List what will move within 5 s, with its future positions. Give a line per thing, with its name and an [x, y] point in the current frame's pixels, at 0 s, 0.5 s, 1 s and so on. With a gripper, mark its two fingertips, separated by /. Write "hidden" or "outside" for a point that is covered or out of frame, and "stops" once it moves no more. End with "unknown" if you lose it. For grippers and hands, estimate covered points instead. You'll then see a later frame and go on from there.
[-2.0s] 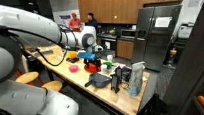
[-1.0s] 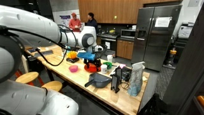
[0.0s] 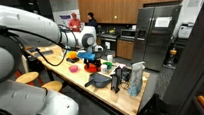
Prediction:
gripper: [97, 71]/[89, 69] [100, 69]/[92, 68] [103, 60]/[95, 60] [107, 57]/[99, 58] [110, 58]/[103, 59] [112, 61]/[105, 62] [111, 64]/[104, 65] [111, 68]/[104, 68] [111, 71]/[104, 71] [112, 71]/[105, 71] [113, 71]/[106, 70]

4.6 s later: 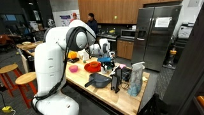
white tongs: [114, 71] [114, 71] [114, 71] [114, 71] [114, 71] [114, 71] [114, 70] [115, 70] [117, 69] [118, 65] [119, 61]
gripper: [112, 71]/[105, 71] [113, 71]/[106, 71] [113, 73]/[106, 73] [113, 74]/[106, 74] [113, 75]/[106, 75] [115, 75]/[108, 74] [114, 75]/[110, 75] [113, 74]/[112, 74] [114, 74]/[113, 74] [117, 70]/[116, 70] [117, 67]/[116, 67]

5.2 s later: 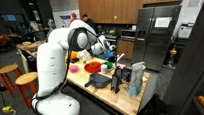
white tongs: [118, 59] [112, 57] [105, 54] [100, 55] [96, 58] [92, 60] [91, 64] [97, 61] [100, 58] [101, 55] [102, 54]
gripper: [116, 65]/[116, 65] [112, 60]/[111, 60] [104, 58]/[104, 58] [97, 60]/[96, 61] [91, 64]/[91, 64] [88, 66]/[87, 66] [88, 69]/[88, 69] [95, 66]/[94, 67] [102, 59]/[101, 60] [104, 54]/[103, 55] [105, 49]/[105, 50]

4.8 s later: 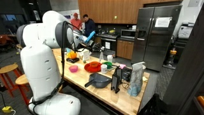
white tongs: [101, 54] [102, 53] [102, 52] [103, 51] [103, 51] [103, 51] [103, 49] [102, 49] [100, 51] [97, 54] [96, 55]
gripper: [105, 51]/[104, 52] [106, 47]/[105, 48] [105, 47]/[105, 48] [105, 47]/[105, 48] [106, 47]/[106, 48] [107, 46]/[107, 47] [106, 45]/[106, 45] [105, 45]/[105, 45] [103, 46]/[103, 47] [101, 50]/[101, 50] [100, 52]/[100, 53]

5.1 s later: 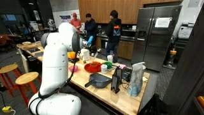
white tongs: [96, 56] [95, 58] [95, 59] [97, 60] [100, 58] [99, 58] [98, 59] [97, 59] stops
gripper: [100, 53]/[100, 53] [99, 54]/[99, 54] [99, 55]/[99, 55] [101, 55]/[101, 56] [104, 53]/[104, 54] [104, 54]/[104, 54] [103, 55]/[103, 55] [101, 56]/[101, 56] [101, 57]/[101, 57] [101, 57]/[101, 57] [100, 55]/[100, 56]

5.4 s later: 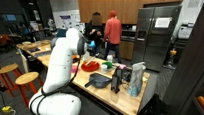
gripper: [97, 57]/[97, 57] [97, 60]/[97, 61] [100, 58]/[100, 59] [99, 56]/[100, 56] [97, 54]/[97, 54] [98, 56]/[98, 56] [100, 55]/[100, 55] [99, 53]/[100, 53] [97, 51]/[98, 52] [96, 52]/[96, 53] [98, 55]/[98, 55]

